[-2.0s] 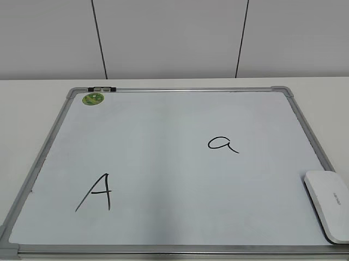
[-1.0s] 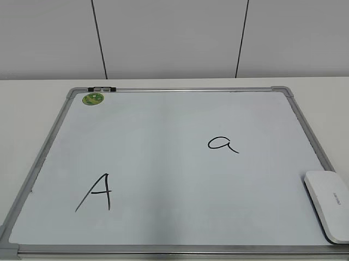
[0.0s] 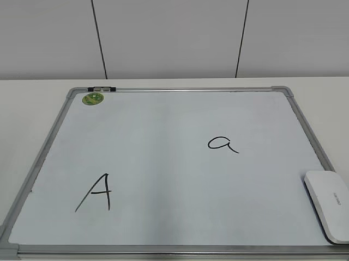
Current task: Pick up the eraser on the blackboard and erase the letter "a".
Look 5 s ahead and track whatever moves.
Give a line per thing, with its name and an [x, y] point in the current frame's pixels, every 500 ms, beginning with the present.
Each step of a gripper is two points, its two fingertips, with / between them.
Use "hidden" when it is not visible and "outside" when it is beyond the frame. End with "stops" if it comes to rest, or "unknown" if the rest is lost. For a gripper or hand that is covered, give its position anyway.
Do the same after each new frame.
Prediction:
robot's left gripper: outside outside outside/[19, 113] [19, 127]/[41, 124] [35, 130]/[49, 128] [42, 140]/[53, 137] [44, 142]/[53, 139] [45, 142]/[52, 140] [46, 142]/[52, 140] [47, 142]/[52, 140] [50, 142]/[51, 142]

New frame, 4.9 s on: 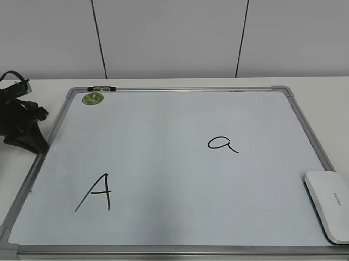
white eraser: [330, 207] [330, 207] [330, 207] [330, 207] [330, 207] [330, 207] [329, 207] [329, 201] [322, 171] [285, 139] [260, 138]
robot's right gripper: outside outside outside [348, 200]/outside [325, 204]/outside [315, 208]/outside [314, 209]/[344, 207] [316, 208]/[345, 205] [315, 173]/[345, 171] [264, 139]/[290, 135] [243, 137]/[266, 133]

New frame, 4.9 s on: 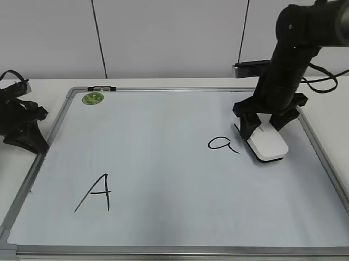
white eraser: [261, 138] [254, 140] [217, 145] [196, 148] [211, 141] [242, 130] [277, 127] [312, 127] [317, 135] [313, 146] [311, 148]
robot's right gripper: [245, 137]/[268, 132] [239, 140]/[261, 135] [209, 144]/[229, 136] [179, 150]/[199, 140] [197, 142]/[216, 134] [228, 130]/[248, 124] [244, 90]/[267, 82] [294, 111]/[321, 108] [300, 139]/[329, 139] [297, 146]/[325, 147] [293, 145]/[320, 146]

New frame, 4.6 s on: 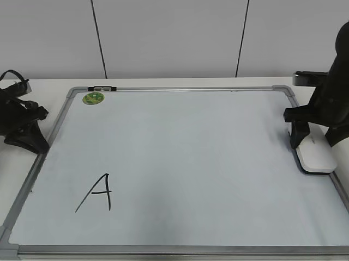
robot's left gripper: [51, 142]/[52, 142] [51, 142]/[52, 142] [51, 142]/[52, 142] [44, 138]/[57, 133] [28, 99]/[46, 96] outside/[1, 34] outside outside stops
robot's right gripper: [296, 146]/[324, 147] [292, 144]/[319, 145] [291, 143]/[323, 144] [293, 114]/[323, 113] [302, 74]/[332, 74] [342, 15]/outside outside outside stops

